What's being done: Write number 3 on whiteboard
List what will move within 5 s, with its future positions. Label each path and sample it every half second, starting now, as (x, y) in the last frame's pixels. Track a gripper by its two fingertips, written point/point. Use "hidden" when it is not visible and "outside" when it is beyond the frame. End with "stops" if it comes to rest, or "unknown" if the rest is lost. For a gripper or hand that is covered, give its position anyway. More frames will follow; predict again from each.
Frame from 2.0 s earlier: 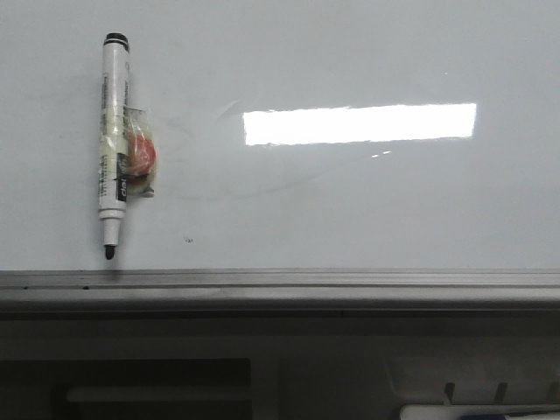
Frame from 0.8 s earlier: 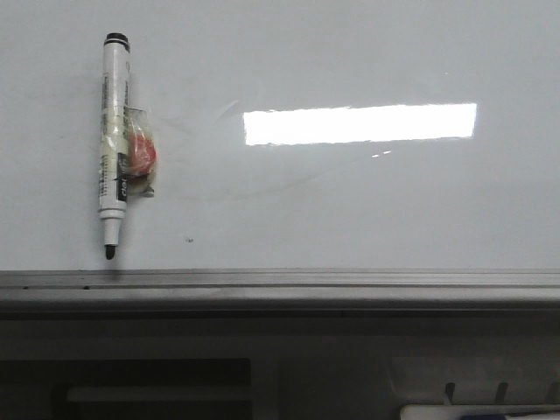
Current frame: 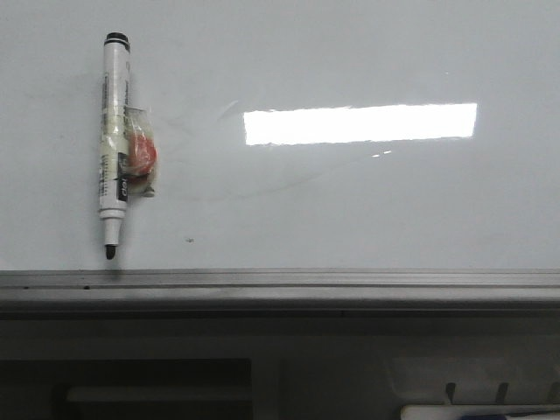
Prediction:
white marker with taped red magnet: (116, 145) (116, 145) (116, 145) (116, 145) (116, 145) (116, 145) (116, 145) (116, 145) (116, 145) (118, 142) (127, 123)
left gripper: outside outside outside outside outside outside (32, 135)/(0, 131) (121, 164)/(46, 170) (148, 184)/(75, 170) (133, 199)/(82, 137) (134, 189)/(101, 165)

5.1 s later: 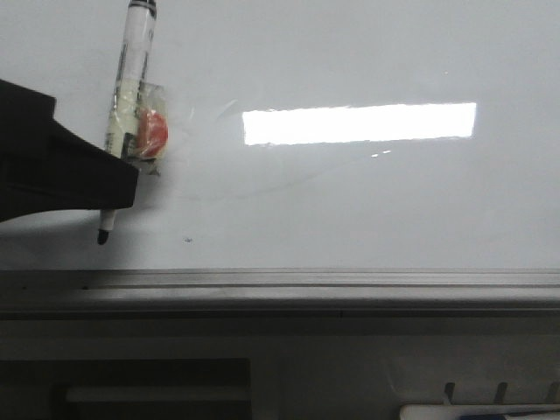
white marker with taped red magnet: (129, 120) (181, 105) (206, 105) (214, 113) (219, 120) (216, 111) (212, 98) (245, 39) (273, 9) (263, 28) (298, 27)
left gripper: (134, 187)/(105, 171) (154, 200)/(136, 168) (159, 213)/(145, 172) (159, 221)/(148, 176) (159, 225)/(150, 178) (151, 217)/(138, 157) (140, 206)/(123, 130) (99, 114)/(70, 49) (71, 59)/(35, 5) stops
right gripper: outside outside (485, 133)/(499, 107) (311, 131)/(349, 80) (211, 142)/(249, 99) (195, 132)/(230, 96) (194, 115)/(227, 85) (217, 59)/(243, 42) outside (264, 18)/(289, 10) (305, 11)/(331, 5)

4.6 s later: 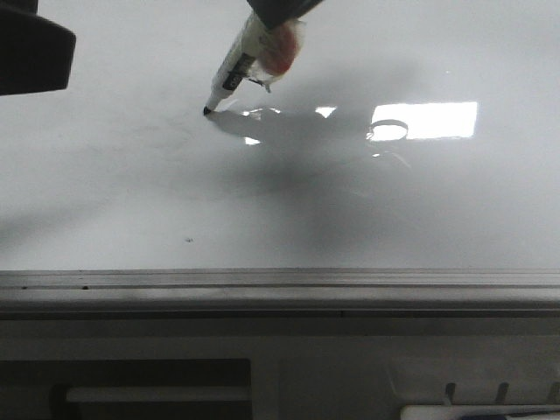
white marker with taped red magnet: (262, 31) (307, 26) (323, 59) (293, 97) (240, 92) (224, 60) (195, 65) (174, 73) (148, 85) (94, 112) (67, 134)
left gripper: (71, 61)/(35, 7) (71, 61)/(35, 7) (71, 61)/(35, 7) (71, 61)/(35, 7) (80, 67)/(46, 9) (130, 117)/(97, 51) (184, 173)/(151, 110) (175, 165)/(141, 122) (149, 173)/(116, 141) (107, 181)/(57, 117) (90, 191)/(33, 105)
right gripper: (264, 18)/(289, 10) (315, 9)/(341, 3) (327, 39)/(355, 32) (291, 77)/(321, 69) (238, 69)/(271, 62) (225, 28)/(264, 19) (193, 31)/(238, 20) (182, 32)/(229, 21) outside outside outside

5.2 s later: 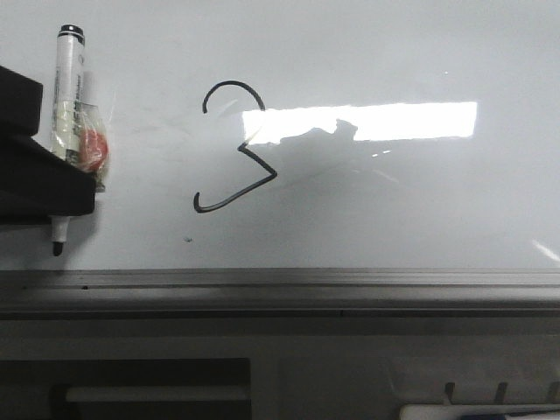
left gripper: (92, 195)/(39, 110) (114, 172)/(39, 109) outside outside outside outside outside outside outside outside outside

